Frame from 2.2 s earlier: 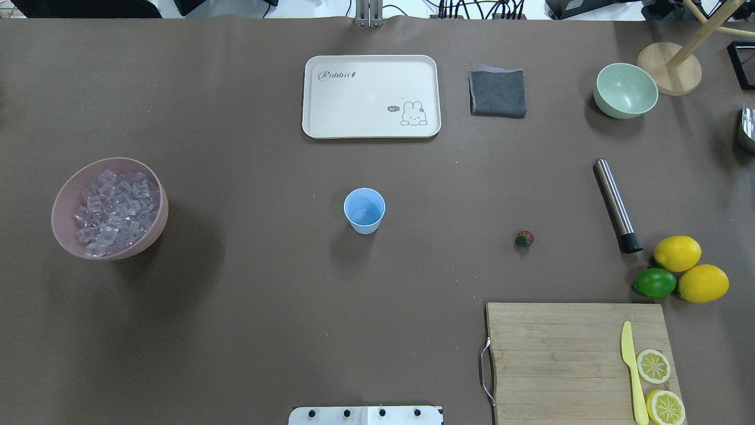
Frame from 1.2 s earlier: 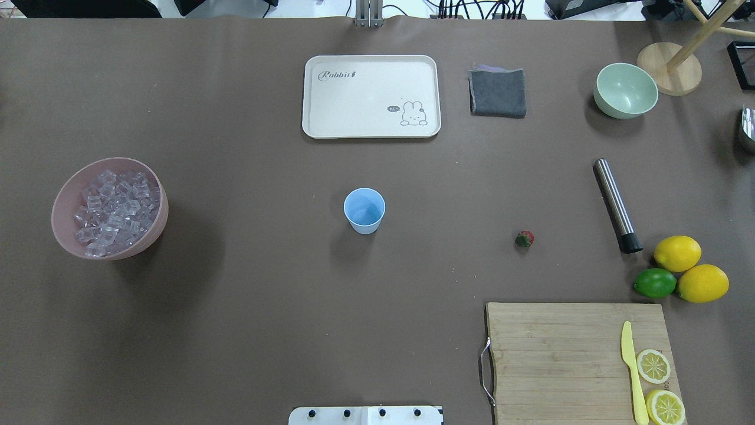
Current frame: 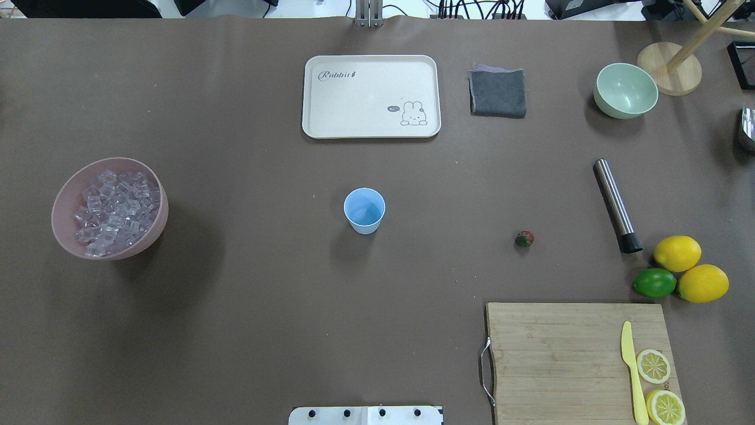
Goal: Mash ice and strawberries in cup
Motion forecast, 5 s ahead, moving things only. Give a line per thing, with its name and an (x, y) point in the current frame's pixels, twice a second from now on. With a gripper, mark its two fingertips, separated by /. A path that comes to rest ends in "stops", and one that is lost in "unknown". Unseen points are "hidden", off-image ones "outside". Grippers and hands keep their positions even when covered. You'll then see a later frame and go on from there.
robot's left gripper: outside outside outside outside/(18, 157) (50, 181)/(96, 188) (84, 202)/(123, 209) (93, 211)/(130, 218) (96, 214)/(131, 221) (98, 216)/(133, 223) stops

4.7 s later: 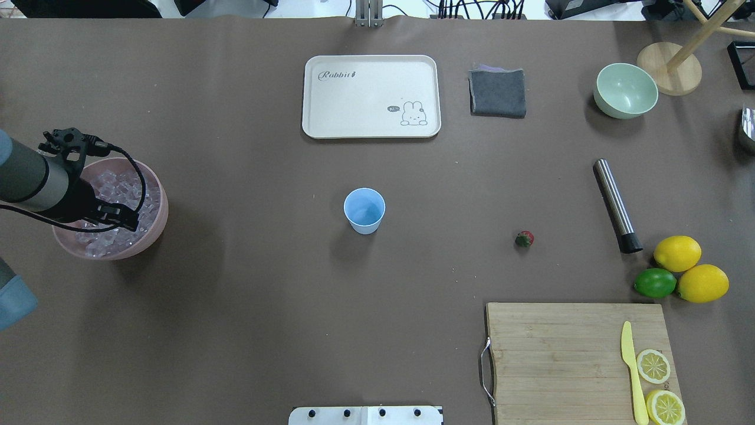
clear ice cube: (108, 220) (108, 220) (103, 221) (98, 213) (95, 203) (169, 199) (254, 196) (339, 193) (361, 203) (365, 212) (367, 215)
robot's left gripper: (99, 219)/(133, 226) (102, 220)/(132, 226) (101, 218)/(122, 223) (95, 209)/(112, 213) (99, 196)/(117, 199) (163, 159)/(181, 161) (259, 170)/(278, 171) (333, 189)/(352, 189) (353, 203)/(371, 203) (328, 193)/(371, 192) (253, 174)/(300, 176)

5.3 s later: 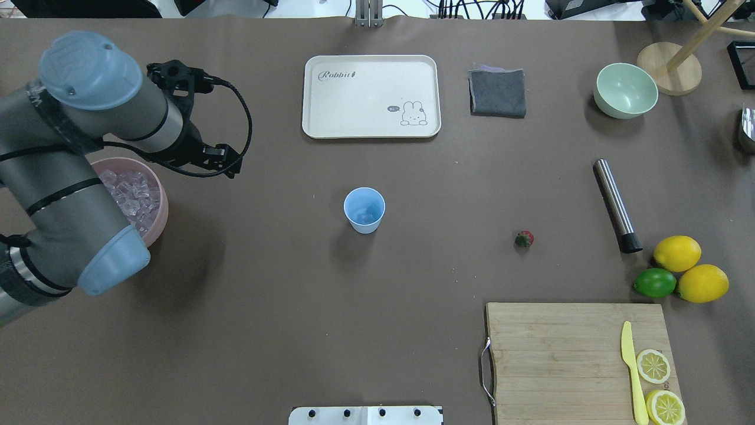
clear ice cube: hidden (117, 222) (117, 222) (117, 222) (117, 222) (117, 222) (113, 223) (107, 214) (131, 193) (214, 176) (327, 184)
robot's left gripper: (185, 165)/(233, 172) (96, 174)/(146, 183) (76, 194)/(127, 200) (91, 211)/(138, 217) (94, 219)/(141, 223) (96, 222)/(141, 226) (98, 225)/(136, 228) (95, 215)/(121, 218) (122, 181)/(150, 183) (238, 176)/(265, 174) (329, 185)/(356, 182)
robot's right gripper: outside outside outside outside outside outside outside outside outside (753, 197)/outside (742, 195)/outside

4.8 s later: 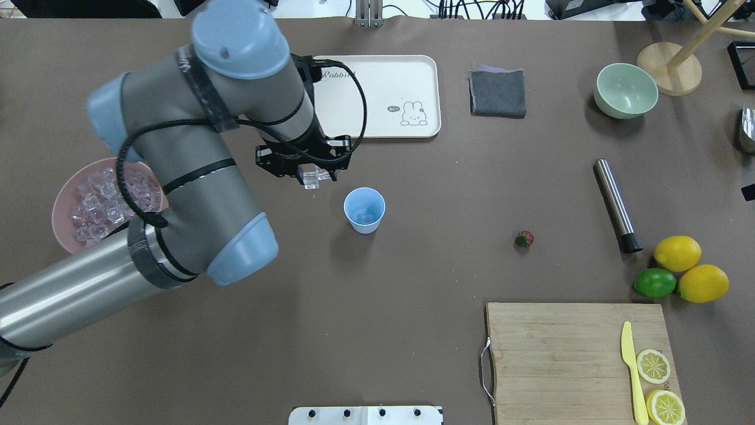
clear ice cube: (313, 178) (349, 192) (361, 203) (359, 213) stops
red strawberry: (524, 238) (524, 238) (524, 238) (524, 238) (524, 238) (524, 238) (524, 238) (524, 238) (524, 238) (524, 238) (518, 224)
robot's left gripper: (298, 179)/(325, 176) (349, 195)/(374, 192) (341, 193)/(382, 189) (315, 183)/(364, 177) (227, 159)/(279, 162) (155, 154)/(208, 162) (137, 155)/(190, 160) stops
robot's right gripper: (745, 195)/outside (741, 195)/outside (741, 196)/outside (732, 188)/outside (647, 170)/(691, 169) (546, 210)/(592, 209) (517, 238)/(561, 235) (510, 241)/(549, 237) (507, 239)/(543, 235) (511, 235)/(532, 233) (511, 220)/(526, 219)

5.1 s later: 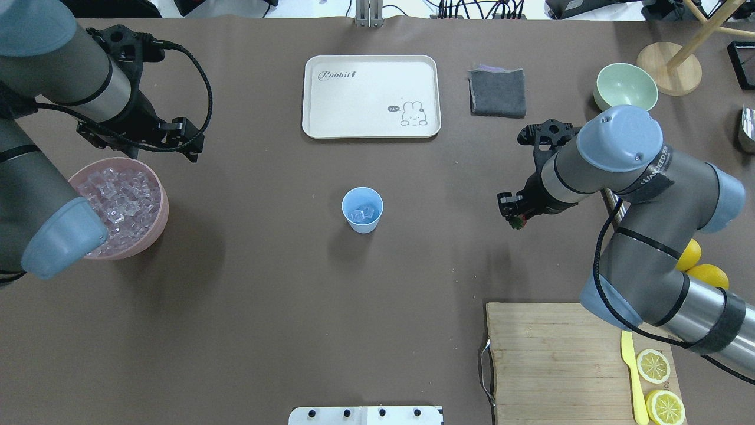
red strawberry: (517, 221) (459, 198) (393, 200) (368, 213) stops
robot's left gripper: (138, 153)/(192, 157) (133, 151)/(187, 155) (128, 149)/(182, 154) (121, 151)/(175, 159) (123, 152)/(177, 160) (124, 154)/(177, 162) (124, 154)/(177, 162) (111, 143)/(165, 150) (72, 135)/(128, 145) (50, 138)/(107, 148) (45, 142)/(102, 152)
robot's right gripper: (506, 216)/(521, 215) (449, 191)/(466, 191) (382, 191)/(399, 193) (358, 208)/(376, 211) (352, 208)/(369, 211) (348, 202)/(364, 206) (337, 189)/(379, 197) (374, 177)/(423, 186) (470, 178)/(519, 180) (548, 167)/(595, 166) (584, 160)/(627, 159)

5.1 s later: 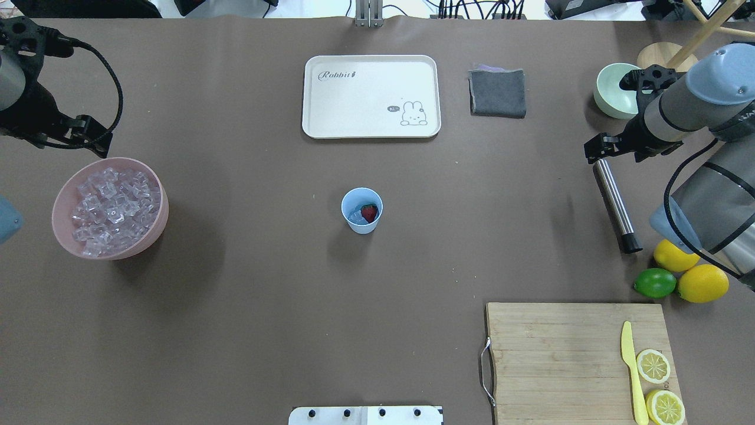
steel muddler with black tip: (617, 205) (617, 205) (617, 205) (617, 205) (619, 201) (614, 180) (566, 162) (457, 155) (398, 153) (377, 149) (355, 143)
robot's left gripper: (45, 142)/(102, 152) (45, 141)/(102, 151) (45, 140)/(103, 149) (45, 139)/(103, 149) (42, 135)/(100, 146) (42, 134)/(101, 145) (43, 136)/(101, 147) (42, 138)/(100, 149) (12, 141)/(73, 150) outside/(52, 154) outside/(48, 161)
robot's right gripper: (588, 160)/(631, 158) (603, 169)/(644, 167) (585, 177)/(621, 174) (587, 189)/(617, 184) (600, 185)/(612, 183) (600, 154)/(612, 152) (527, 133)/(540, 131) (436, 129)/(450, 127) (380, 129)/(395, 126) (368, 119)/(384, 116) (338, 115)/(354, 111)

